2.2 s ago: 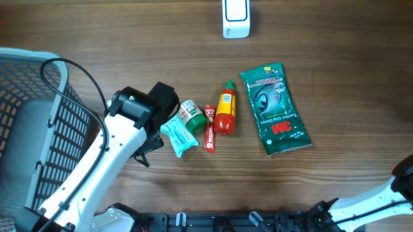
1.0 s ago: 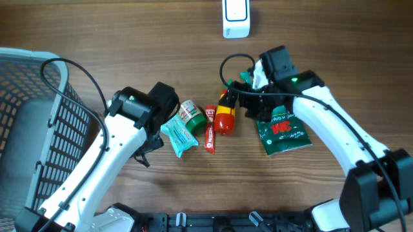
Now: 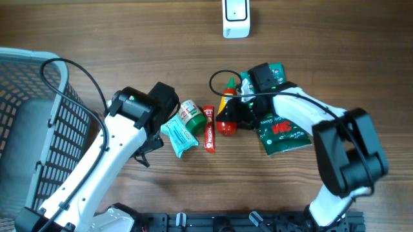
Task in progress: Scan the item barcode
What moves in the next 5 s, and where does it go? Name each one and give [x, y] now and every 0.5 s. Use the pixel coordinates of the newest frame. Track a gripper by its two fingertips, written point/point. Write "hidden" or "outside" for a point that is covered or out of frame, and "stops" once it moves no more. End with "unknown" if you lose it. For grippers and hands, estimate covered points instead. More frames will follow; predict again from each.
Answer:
red sauce bottle with green cap: [228, 109] [239, 112] [250, 115] [251, 117] [250, 120] [250, 121] [242, 111] [233, 101] [238, 100] [257, 49] hidden
robot's right gripper: [219, 120]/[230, 124] [239, 122]/[251, 116] [249, 124]/[265, 121] [245, 131]/[270, 127] [246, 111]/[275, 108] [247, 128]/[270, 124] [252, 136]/[260, 136] [232, 114]/[237, 114] [235, 115]/[236, 111] [250, 58]/[262, 52] [260, 26]/[273, 20]

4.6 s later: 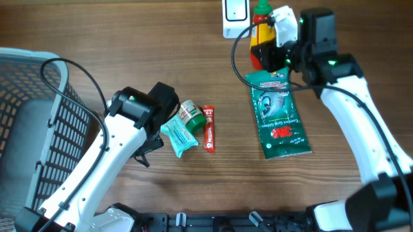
red sauce bottle with green cap: [262, 36] hidden [259, 1] [249, 6] hidden hidden [412, 108] stops
green 3M gloves packet: [278, 113] [278, 113] [278, 113] [278, 113] [278, 113] [278, 113] [278, 113] [278, 113] [277, 113] [272, 114] [256, 116]
robot's right gripper: [254, 48]/[267, 43] [257, 22]/[270, 13] [256, 4]/outside [256, 19]/[261, 7] [396, 70]/outside outside [334, 32]/[365, 47] [250, 101]/[279, 99] [252, 108]/[267, 106] [247, 109]/[247, 109] [237, 120]/[238, 120]

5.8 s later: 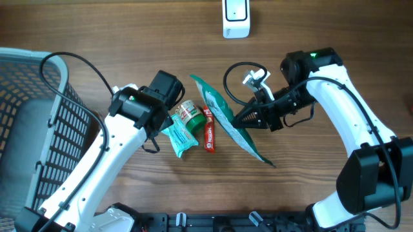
green 3M gloves packet: [230, 121] [243, 108] [234, 113] [236, 117] [234, 113] [218, 110] [221, 100] [226, 97] [235, 112] [239, 126] [241, 135]
robot's left gripper: [121, 136]/[153, 119] [157, 93]/[174, 65] [177, 89]/[178, 55] [208, 91]/[212, 73] [217, 87]/[218, 87] [195, 79]/[195, 78] [189, 66]/[189, 66] [189, 78]/[187, 55] [153, 135]/[169, 103] [124, 164]/[156, 145] [120, 160]/[152, 141]
robot's right gripper: [233, 125]/[233, 124] [249, 117]/[249, 116] [243, 126]/[243, 125] [239, 128]/[239, 128] [239, 128]/[238, 120] [232, 122]/[235, 96] [221, 118]/[225, 105] [220, 96]/[220, 96] [233, 119]/[233, 119] [239, 135]/[239, 135] [243, 147]/[243, 146]

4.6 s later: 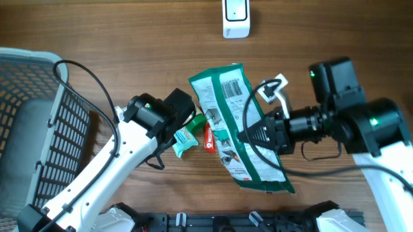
green 3M gloves packet: [240, 129] [241, 137] [237, 126] [262, 91] [268, 22] [270, 19] [280, 21] [364, 39] [407, 80] [407, 94] [407, 94]
robot's right gripper: [240, 137]/[240, 137] [243, 147]/[243, 147] [242, 137]/[242, 137] [256, 107]/[257, 107] [277, 47]/[277, 47] [263, 19]/[263, 19] [267, 18]/[267, 18] [391, 61]/[392, 61] [408, 83]/outside [335, 15]/[359, 33] [224, 96]/[242, 99]

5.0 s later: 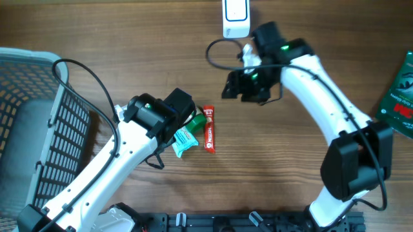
small jar with green lid: [192, 116] [192, 116] [192, 116] [203, 106] [233, 99] [255, 117] [251, 132] [240, 141] [235, 152] stops
robot's left gripper: [120, 160]/[152, 141] [117, 159]/[151, 143] [111, 155]/[134, 125] stops
robot's right gripper: [224, 96]/[242, 99] [189, 104]/[216, 102] [179, 116]/[203, 104] [188, 119]/[205, 112] [241, 97]/[260, 100] [240, 116]/[259, 125] [240, 134]/[258, 142] [237, 109]/[262, 124] [257, 81]/[288, 93] [238, 114]/[269, 102] [236, 138]/[259, 115]

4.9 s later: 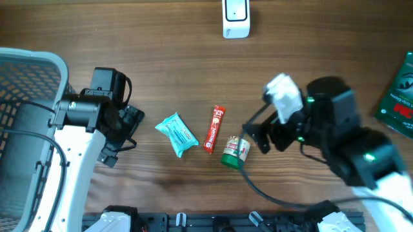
small jar with green lid: [235, 152] [240, 156] [238, 149] [239, 150] [239, 157] [242, 138] [244, 119] [245, 103] [240, 95] [236, 87] [232, 75]
robot's right gripper: [244, 127]/[271, 102] [217, 163]/[235, 141] [219, 141]/[244, 123] [221, 141]/[253, 138] [225, 162]/[256, 158] [225, 163]/[256, 159] [226, 161]/[252, 158] [224, 100]/[246, 107] [212, 81]/[216, 102] [222, 84]/[223, 105] [220, 65]/[235, 70]

